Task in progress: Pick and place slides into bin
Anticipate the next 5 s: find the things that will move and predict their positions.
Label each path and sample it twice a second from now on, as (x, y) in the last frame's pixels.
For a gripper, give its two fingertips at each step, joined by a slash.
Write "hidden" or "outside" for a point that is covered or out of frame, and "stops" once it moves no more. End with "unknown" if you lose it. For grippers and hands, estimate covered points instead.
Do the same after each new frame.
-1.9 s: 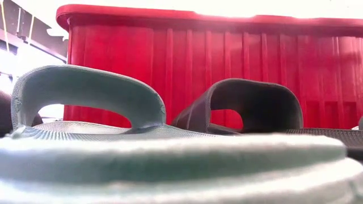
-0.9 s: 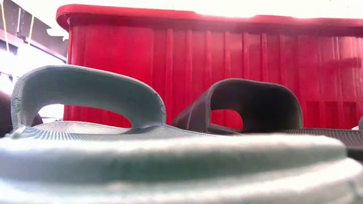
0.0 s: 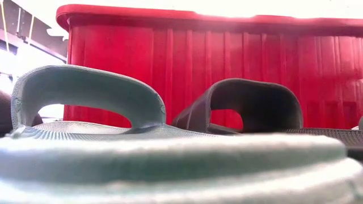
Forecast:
black slide sandal: hidden hidden hidden hidden hidden hidden hidden (296, 56) (285, 63) (267, 76) (249, 88)

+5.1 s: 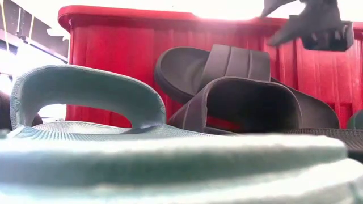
green slide sandal: (136, 142) (136, 142) (136, 142) (136, 142) (131, 144) stops
red plastic bin: (214, 78) (214, 78) (214, 78) (214, 78) (214, 78) (214, 78) (214, 78) (215, 77) (223, 76) (227, 76) (227, 76)
right gripper: (260, 18)/(268, 44) (276, 29)/(288, 52) (250, 55)/(270, 72) (219, 53)/(228, 60) outside outside (231, 31)/(238, 37) (235, 46)/(242, 52) (240, 62)/(249, 67) (238, 60)/(256, 68) outside

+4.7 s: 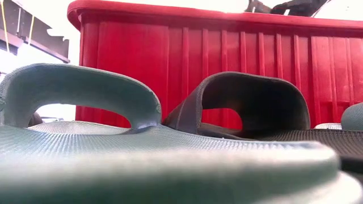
black slide sandal: (268, 126) (268, 126) (268, 126) (268, 126) (268, 126) (268, 126) (268, 126) (268, 126) (256, 126) (230, 48) (286, 9)
green slide sandal: (355, 127) (355, 127) (355, 127) (355, 127) (355, 127) (355, 127) (355, 127) (355, 127) (339, 129) (330, 130) (330, 130)
right gripper: (235, 57)/(258, 67) outside outside outside outside outside outside (239, 50)/(284, 60) (206, 76)/(236, 88) outside outside

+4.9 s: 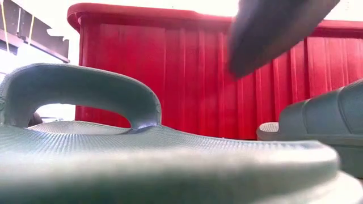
black slide sandal: (286, 9) hidden (201, 3) hidden hidden hidden hidden hidden hidden hidden hidden
red plastic bin: (225, 77) (225, 77) (225, 77) (225, 77) (221, 78) (217, 79) (213, 79) stops
right gripper: outside outside outside (196, 51)/(203, 56) (196, 48)/(208, 53) (196, 45)/(213, 51) (196, 42)/(218, 48) outside outside outside outside

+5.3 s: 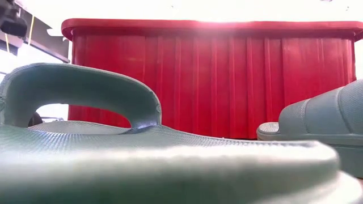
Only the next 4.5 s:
black slide sandal: (6, 122) (10, 122) (14, 122) (16, 122) (18, 123) (20, 123) stops
green slide sandal: (129, 144) (129, 144) (129, 144) (133, 144) (138, 144) (142, 144) stops
left gripper: outside outside (23, 96)/(11, 113) (26, 97)/(15, 114) (28, 98)/(19, 115) (31, 99)/(23, 116) (31, 99)/(23, 116) (31, 99)/(23, 116) (31, 99)/(23, 116) (30, 100)/(23, 113)

